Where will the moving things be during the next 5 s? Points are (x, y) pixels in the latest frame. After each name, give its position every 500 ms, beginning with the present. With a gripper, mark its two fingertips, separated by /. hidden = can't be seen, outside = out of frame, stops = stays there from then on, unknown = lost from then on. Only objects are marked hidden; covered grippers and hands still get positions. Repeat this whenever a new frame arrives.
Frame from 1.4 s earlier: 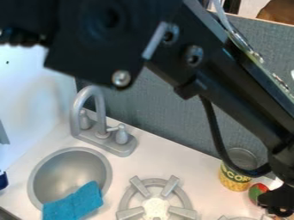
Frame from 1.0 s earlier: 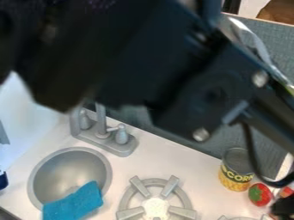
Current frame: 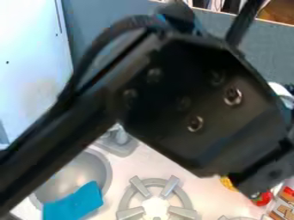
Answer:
small orange and white food box: (288, 206) (288, 206) (288, 206) hidden hidden (281, 193) (265, 176) (224, 160) (186, 143) (159, 136) (144, 142)
robot gripper: outside outside outside outside outside (273, 192)/(288, 187) (255, 174)/(271, 169) (217, 155)/(233, 152) (179, 140)/(194, 138) (153, 133)/(166, 131) (138, 141)/(150, 136)

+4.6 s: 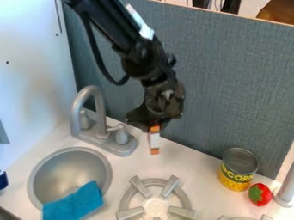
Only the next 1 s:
small orange and white food box: (153, 135) (145, 145) (146, 151)
robot gripper: (147, 132)/(161, 130) (138, 143)/(150, 138) (140, 149)/(152, 144)

